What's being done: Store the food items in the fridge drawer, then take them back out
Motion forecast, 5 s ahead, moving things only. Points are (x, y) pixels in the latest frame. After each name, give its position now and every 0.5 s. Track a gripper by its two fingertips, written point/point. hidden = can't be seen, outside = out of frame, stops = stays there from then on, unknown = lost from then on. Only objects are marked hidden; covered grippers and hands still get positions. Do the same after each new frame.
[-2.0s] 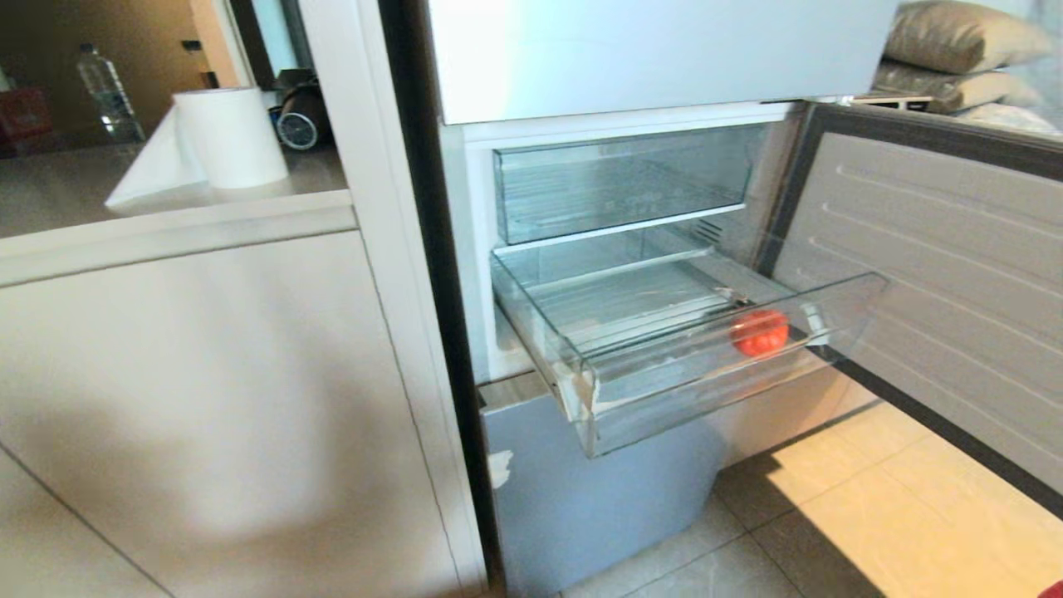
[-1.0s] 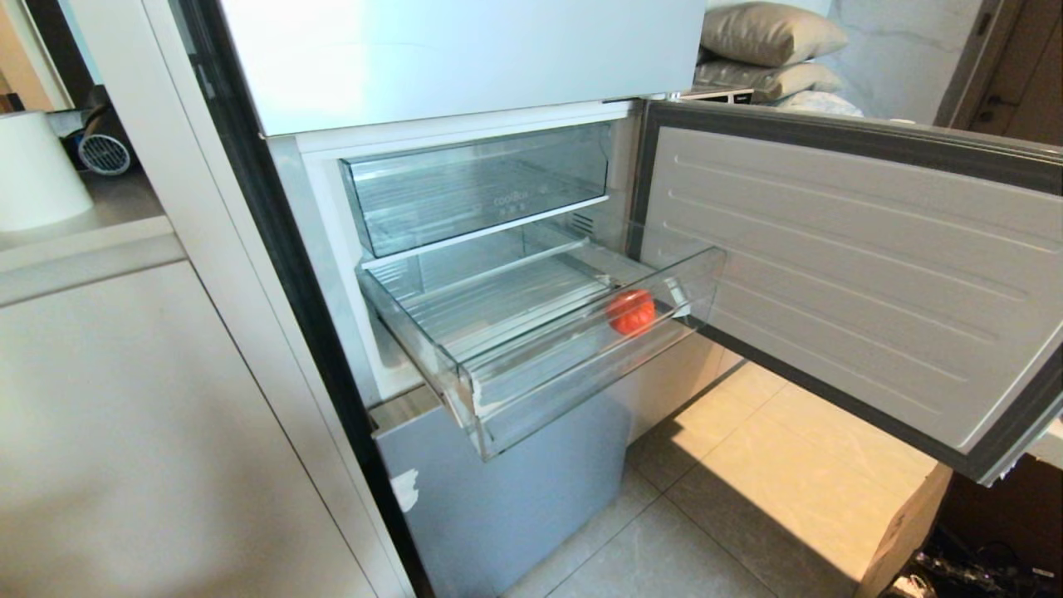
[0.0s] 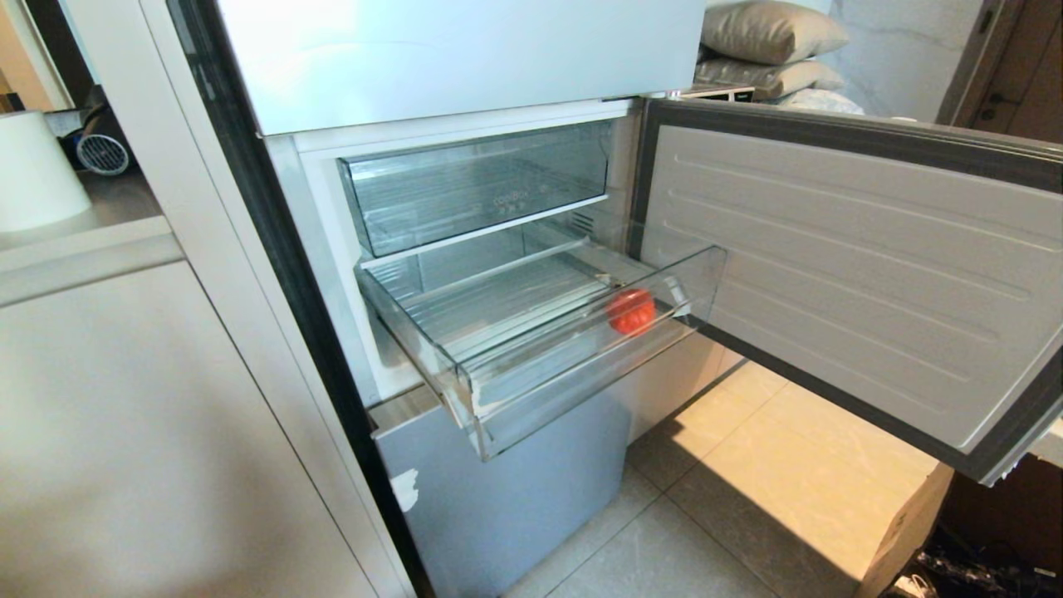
small orange pumpkin: (631, 311) (631, 311) (631, 311) (631, 311) (631, 311) (631, 311) (631, 311) (631, 311) (631, 311) (631, 311) (713, 324)

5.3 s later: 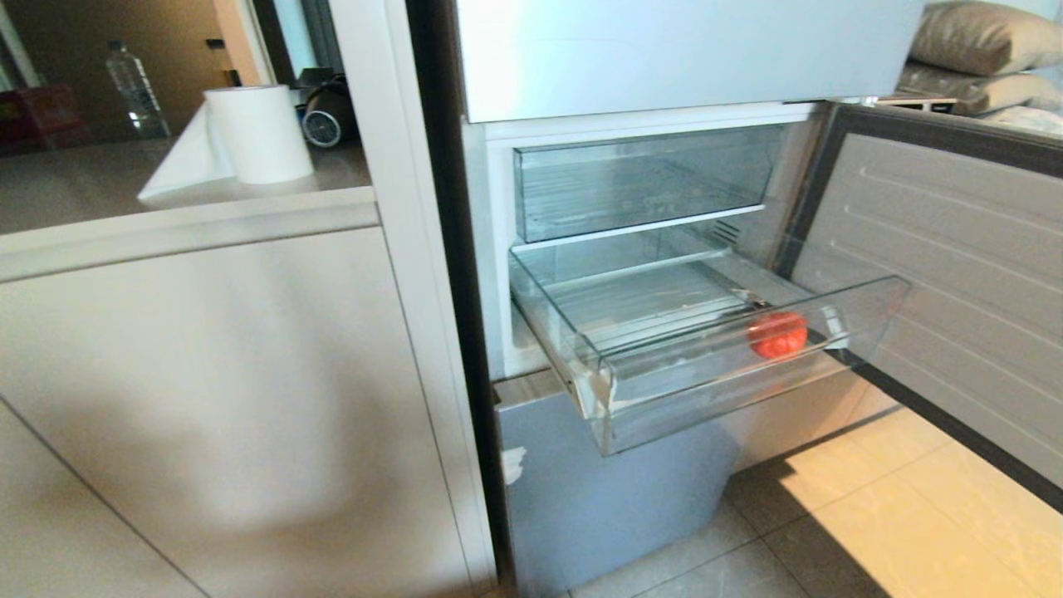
small orange pumpkin: (777, 334) (874, 360) (872, 360) (912, 401) (913, 433) (905, 463) (895, 480) stops
robot's right gripper: outside outside outside outside outside outside outside outside outside (933, 424)/(935, 424) (881, 428)/(898, 425)

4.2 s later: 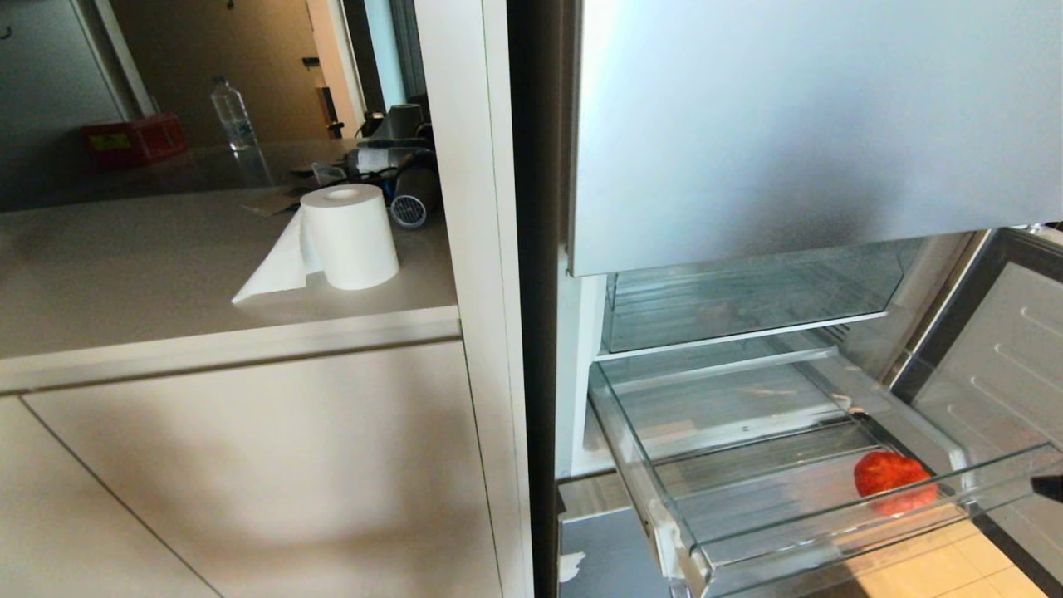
small orange pumpkin: (894, 482) (895, 482) (897, 483) (897, 483) (897, 483) (897, 483) (897, 483) (900, 485) (896, 475) (878, 425) (887, 427)
robot's right gripper: (1022, 471)/(1025, 471) (910, 424)/(912, 424) (863, 423)/(903, 418) (840, 428)/(906, 422) (828, 445)/(903, 437) (828, 459)/(907, 452) (833, 467)/(916, 458) (846, 471)/(904, 466) (844, 458)/(898, 454) (831, 407)/(884, 408) (848, 391)/(905, 395)

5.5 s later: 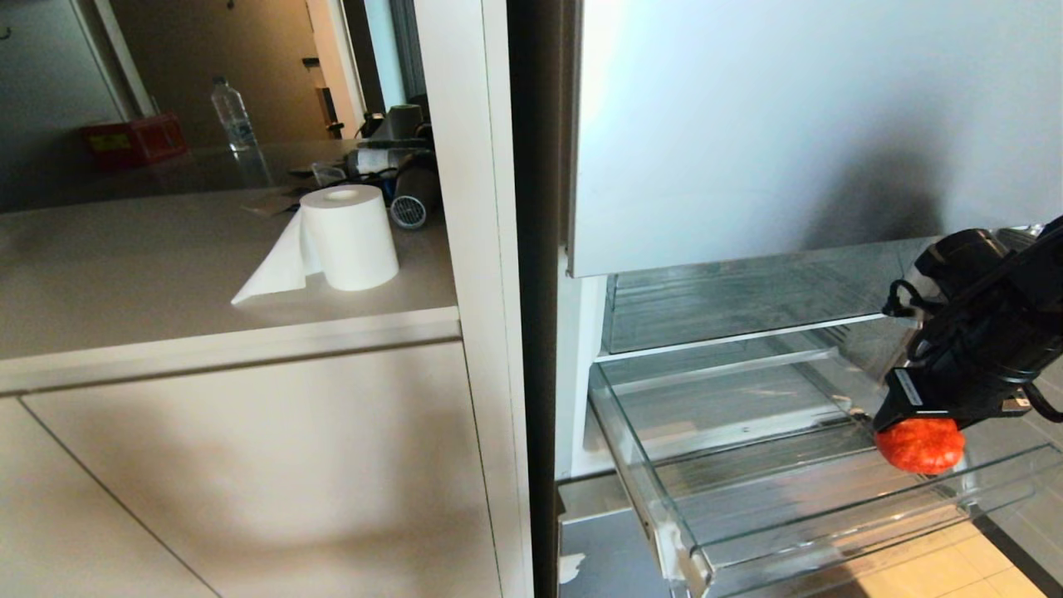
small orange pumpkin: (920, 440) (909, 462) (911, 453) (908, 381) (947, 339) (1050, 324) hidden hidden hidden hidden hidden
robot's right gripper: (864, 419)/(922, 420) (860, 441)/(919, 443) (873, 449)/(934, 454) (874, 356)/(932, 363) (913, 318)/(977, 326) outside outside outside outside stops

